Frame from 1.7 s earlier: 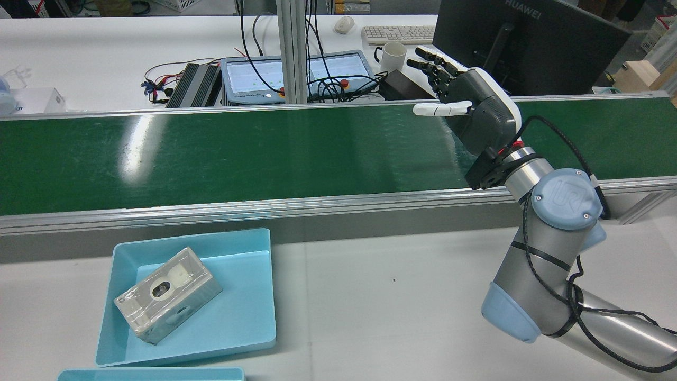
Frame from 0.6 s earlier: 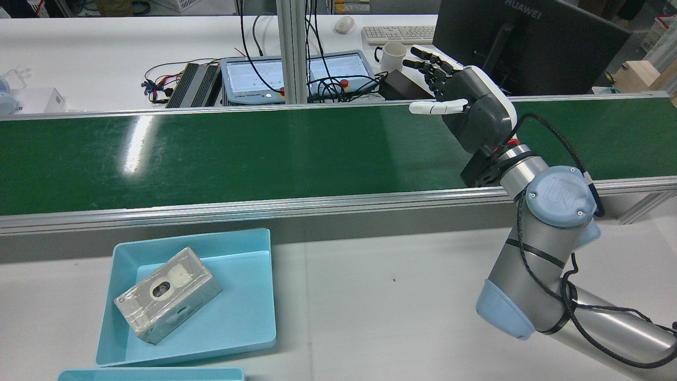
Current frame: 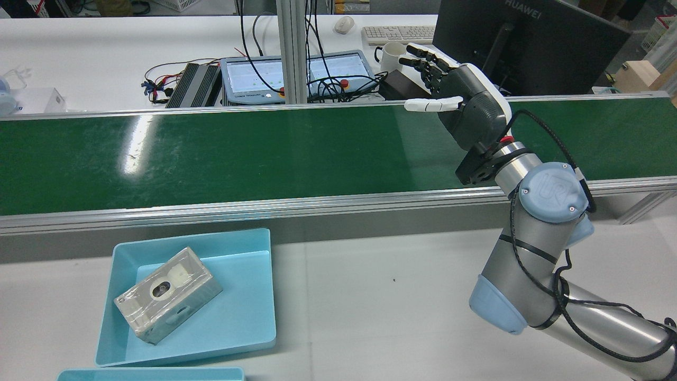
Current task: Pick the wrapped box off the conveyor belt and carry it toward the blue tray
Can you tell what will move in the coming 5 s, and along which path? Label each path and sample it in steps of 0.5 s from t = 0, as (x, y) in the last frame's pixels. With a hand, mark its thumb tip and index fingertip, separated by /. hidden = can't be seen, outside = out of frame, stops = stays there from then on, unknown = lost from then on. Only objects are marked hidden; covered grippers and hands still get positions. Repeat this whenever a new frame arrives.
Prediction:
plastic-wrapped beige box: hidden hidden (0, 150) (2, 152) (7, 150) (17, 141) (26, 135) (39, 132) (53, 130) (77, 129) (101, 128)
five-fingered robot hand: (406, 105)/(408, 47) (402, 102)/(404, 44) (398, 100)/(400, 42) (397, 99)/(399, 41) (397, 99)/(399, 42) (397, 100)/(399, 42) (399, 101)/(399, 41) (397, 102)/(398, 43) (394, 103)/(396, 46) (389, 109)/(391, 52) (385, 114)/(386, 58)

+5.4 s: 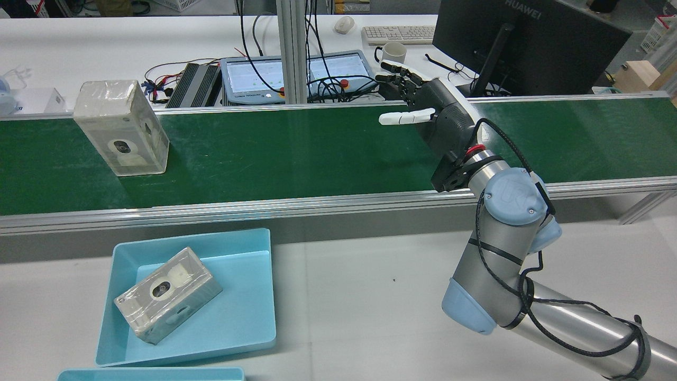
plastic-wrapped beige box: (122, 127) (144, 126) (166, 125) (187, 124) (204, 123) (226, 122) (245, 121) (265, 120) (287, 120) (309, 119) (318, 119)
five-fingered robot hand: (381, 119)/(382, 64) (380, 119)/(381, 64) (379, 119)/(380, 64) (379, 119)/(380, 63) (378, 118)/(379, 62) (378, 117)/(379, 62) (378, 117)/(379, 62) (372, 119)/(375, 63) (362, 121)/(367, 64) (353, 123)/(360, 65) (339, 126)/(349, 68)

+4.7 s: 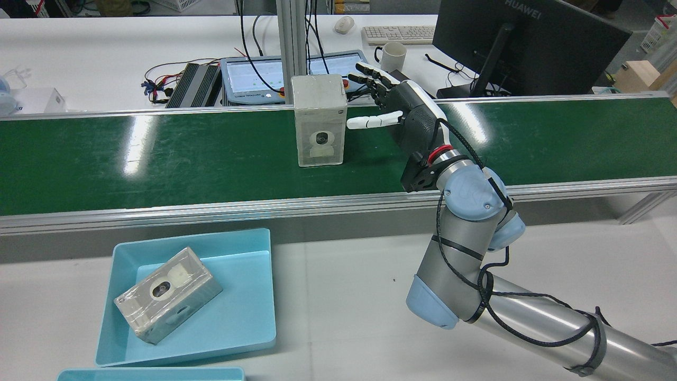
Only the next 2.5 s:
plastic-wrapped beige box: (319, 119) (317, 119) (314, 119) (290, 123) (234, 160) (200, 211)
five-fingered robot hand: (348, 124)/(357, 66) (331, 127)/(343, 70) (314, 130)/(329, 75) (282, 131)/(299, 76) (225, 164)/(243, 106) (189, 222)/(207, 158)

